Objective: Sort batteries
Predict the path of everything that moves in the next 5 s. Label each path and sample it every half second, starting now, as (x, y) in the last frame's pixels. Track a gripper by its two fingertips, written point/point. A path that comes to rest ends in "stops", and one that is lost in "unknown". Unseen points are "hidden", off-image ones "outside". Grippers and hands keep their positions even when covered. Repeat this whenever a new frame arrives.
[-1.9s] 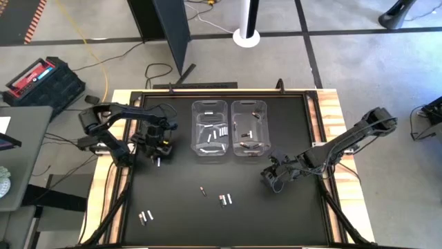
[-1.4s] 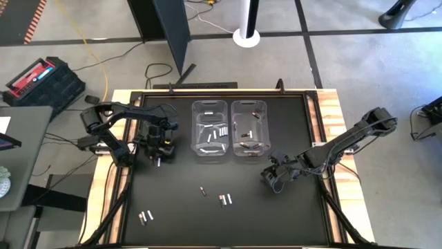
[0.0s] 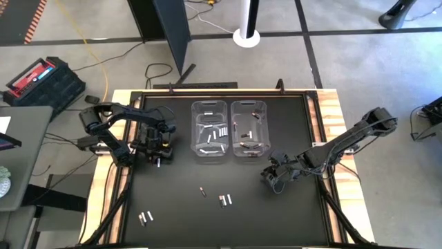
left gripper: (151, 163)/(155, 156) (151, 164)/(155, 156) (151, 164)/(155, 156) (150, 164)/(155, 157) (149, 164)/(155, 158) (150, 162)/(155, 159) (151, 160)/(155, 157) (155, 154)/(159, 151) (173, 128)/(177, 126) (193, 106)/(197, 104) (221, 113)/(224, 111)

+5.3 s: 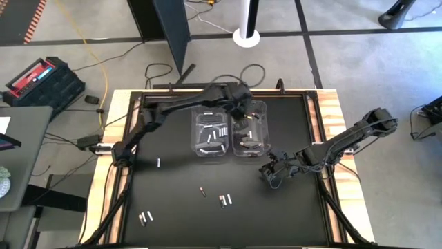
left gripper: (237, 121)/(240, 119) (240, 129)/(242, 126) (239, 131)/(243, 126) (227, 122)/(232, 118) (216, 114)/(221, 109) (200, 115)/(206, 111) (179, 131)/(185, 129) (158, 148)/(164, 146) (153, 158)/(162, 157) (154, 161)/(162, 160) (155, 161)/(162, 160)

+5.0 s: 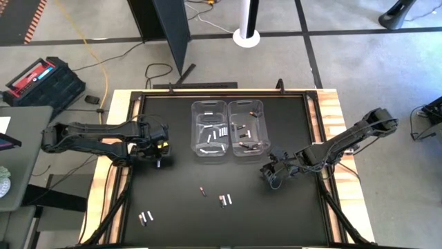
white battery: (159, 163) (159, 163) (158, 163) (161, 158) (173, 138) (190, 128) (211, 129) (213, 132) stops
left gripper: (155, 161)/(162, 160) (156, 161)/(162, 162) (157, 160)/(160, 162) (160, 155)/(163, 157) (172, 135)/(175, 137) (189, 125)/(193, 127) (211, 126)/(213, 129) (213, 129)/(216, 132) (212, 129)/(218, 134) (208, 122)/(213, 127) (200, 126)/(203, 131)

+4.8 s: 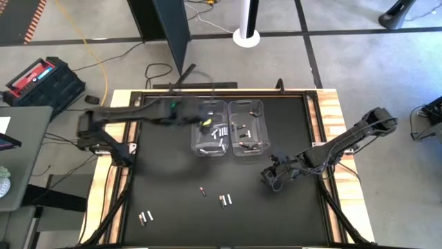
white battery: (229, 199) (229, 199) (229, 199) hidden hidden hidden hidden hidden (255, 214) hidden hidden
left gripper: (206, 118)/(209, 123) (191, 138)/(194, 143) (179, 149)/(182, 154) (173, 154)/(175, 159) (170, 157)/(172, 163) stops
right gripper: (261, 173)/(262, 181) (260, 178)/(263, 185) (247, 186)/(251, 193) (230, 194)/(235, 201) (225, 197)/(231, 203) (226, 197)/(232, 202) (226, 197)/(232, 201) (227, 197)/(232, 201) (227, 198)/(231, 201) (249, 214)/(255, 220) (260, 225)/(266, 231)

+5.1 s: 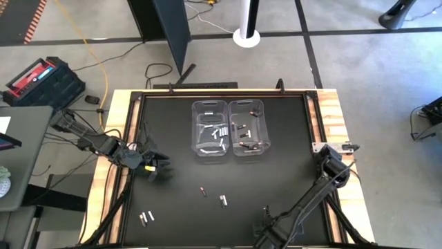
right gripper: (261, 227)/(268, 232) (271, 232)/(279, 237) (281, 235)/(289, 239) (283, 235)/(290, 239) (284, 232)/(289, 237) (283, 226)/(289, 229) (283, 219)/(288, 222) (282, 213)/(287, 215) (279, 207)/(284, 210) (277, 199)/(282, 201) (281, 193)/(287, 193)

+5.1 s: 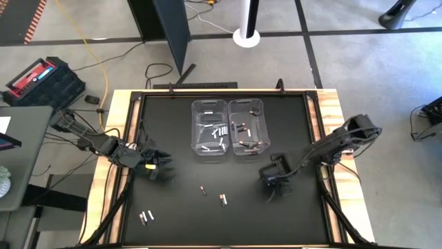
right gripper: (282, 192)/(288, 192) (281, 191)/(287, 191) (279, 190)/(284, 190) (273, 189)/(277, 189) (252, 185)/(256, 186) (216, 160)/(219, 162) (199, 144)/(203, 146) (200, 141)/(205, 143) (200, 138)/(206, 141) (199, 134)/(205, 138) (211, 145)/(217, 147)

